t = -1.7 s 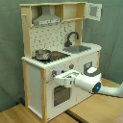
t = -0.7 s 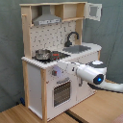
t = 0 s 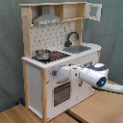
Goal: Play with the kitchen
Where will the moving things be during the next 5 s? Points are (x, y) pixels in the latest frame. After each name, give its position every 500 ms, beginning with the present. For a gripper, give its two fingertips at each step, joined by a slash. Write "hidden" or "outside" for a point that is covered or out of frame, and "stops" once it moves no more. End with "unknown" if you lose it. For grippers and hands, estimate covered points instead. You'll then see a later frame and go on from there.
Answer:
gripper: (61, 66)/(69, 65) (64, 67)/(71, 65) (67, 69)/(74, 66) (71, 71)/(77, 68) (71, 69)/(78, 66) (69, 68)/(76, 65) (71, 66)/(71, 66) stops

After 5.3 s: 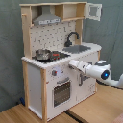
gripper: (71, 66)/(71, 66) (71, 66)/(71, 66) (71, 66)/(71, 66) (70, 65)/(71, 68) (68, 65)/(71, 72) (69, 66)/(72, 73) (71, 65)/(75, 71) (72, 63)/(76, 69) (70, 63)/(74, 69) (71, 66)/(71, 66) (71, 66)/(71, 66)

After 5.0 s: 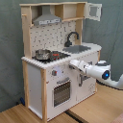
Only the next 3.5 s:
gripper: (71, 66)/(71, 66) (71, 66)/(71, 66) (71, 66)/(71, 66) (71, 66)/(71, 66) (71, 66)/(71, 66) (71, 66)/(71, 66) (71, 66)/(71, 66) (68, 69)/(74, 66)

